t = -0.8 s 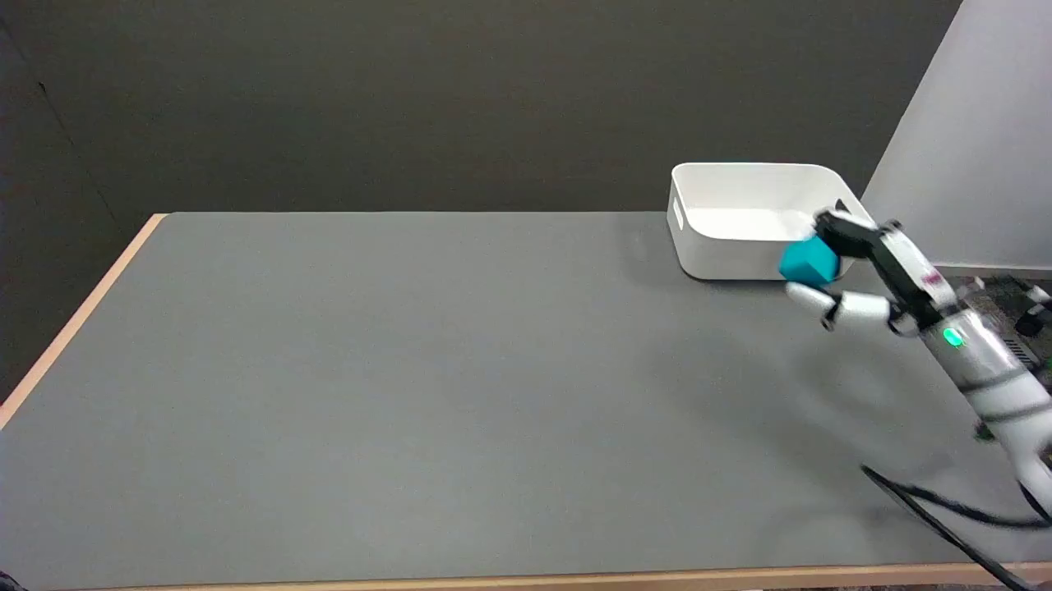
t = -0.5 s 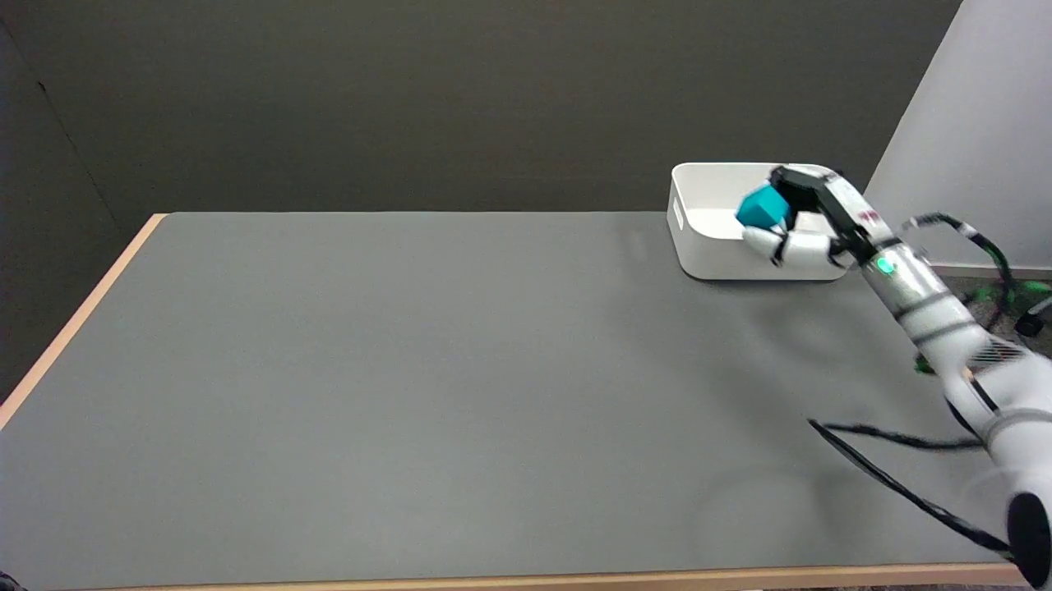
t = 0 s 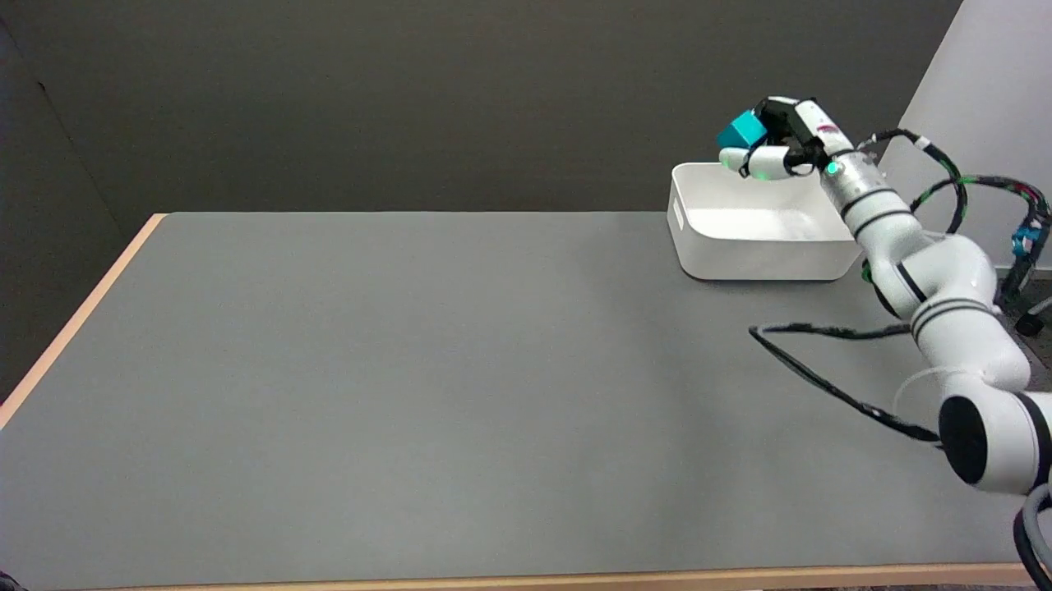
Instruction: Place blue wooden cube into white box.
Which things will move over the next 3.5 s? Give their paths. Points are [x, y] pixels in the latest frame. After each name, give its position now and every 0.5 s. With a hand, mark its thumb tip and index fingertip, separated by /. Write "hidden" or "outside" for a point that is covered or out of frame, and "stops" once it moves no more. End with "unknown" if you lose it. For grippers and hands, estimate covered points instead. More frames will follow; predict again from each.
blue wooden cube: [743, 133] [764, 144] [756, 181] [750, 210] stops
robot hand: [723, 156]/[759, 113] [746, 167]/[781, 128] [749, 179]/[790, 139] [742, 173]/[780, 132] [721, 126]/[721, 83] [791, 198]/[768, 146] [860, 270]/[815, 209] [902, 314]/[843, 246]

